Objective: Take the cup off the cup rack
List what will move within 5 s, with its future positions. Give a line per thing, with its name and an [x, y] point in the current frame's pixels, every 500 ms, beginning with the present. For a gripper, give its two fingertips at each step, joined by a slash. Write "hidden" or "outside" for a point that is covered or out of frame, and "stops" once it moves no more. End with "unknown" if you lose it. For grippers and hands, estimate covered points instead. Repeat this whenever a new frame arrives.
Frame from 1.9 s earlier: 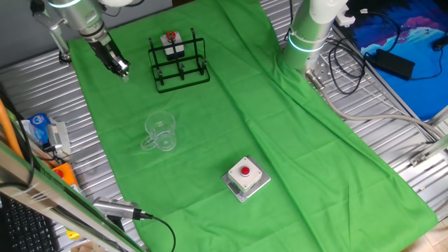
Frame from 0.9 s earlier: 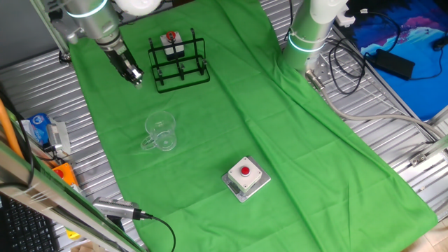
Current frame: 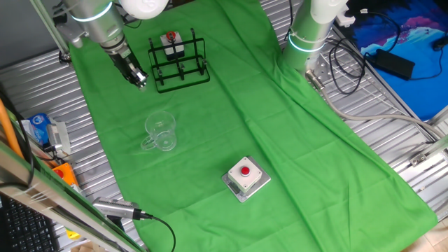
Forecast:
gripper: [143, 89]/[143, 89] [143, 89]/[143, 89] [143, 89]/[143, 89] [142, 87]/[142, 87] [137, 83]/[137, 83] [131, 80]/[131, 80] [130, 80]/[130, 80] [134, 80]/[134, 80] stops

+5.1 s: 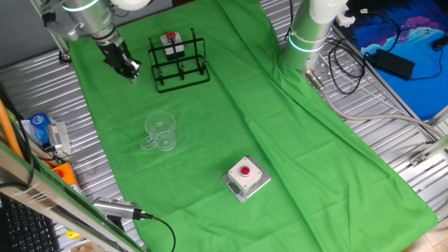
gripper: [135, 82]/[135, 82] [136, 82]/[136, 82] [140, 86]/[140, 86] [153, 94]/[153, 94] [168, 102]/[168, 102] [177, 110]/[177, 110] [177, 111]/[177, 111] [177, 111]/[177, 111] [177, 110]/[177, 110] [173, 104]/[173, 104] [165, 99]/[165, 99]

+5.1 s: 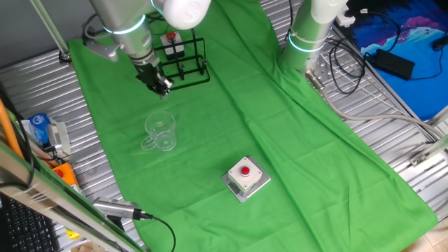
gripper: [164, 97]/[164, 97] [161, 95]/[161, 95] [160, 94]/[160, 94] [159, 93]/[159, 93] [157, 91]/[157, 91] [152, 85]/[152, 85] [149, 82]/[149, 82] [149, 83]/[149, 83] [156, 87]/[156, 87] stops

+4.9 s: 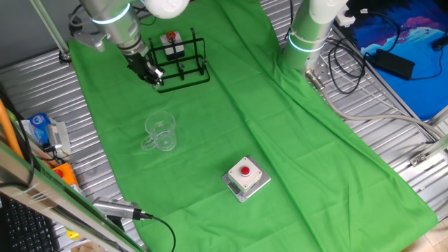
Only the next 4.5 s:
gripper: [157, 87]/[157, 87] [157, 87]/[157, 87] [157, 87]/[157, 87] [156, 87]/[156, 87] [155, 95]/[155, 95] [155, 97]/[155, 97] [155, 96]/[155, 96] [155, 97]/[155, 97] [156, 100]/[156, 100] [157, 102]/[157, 102]

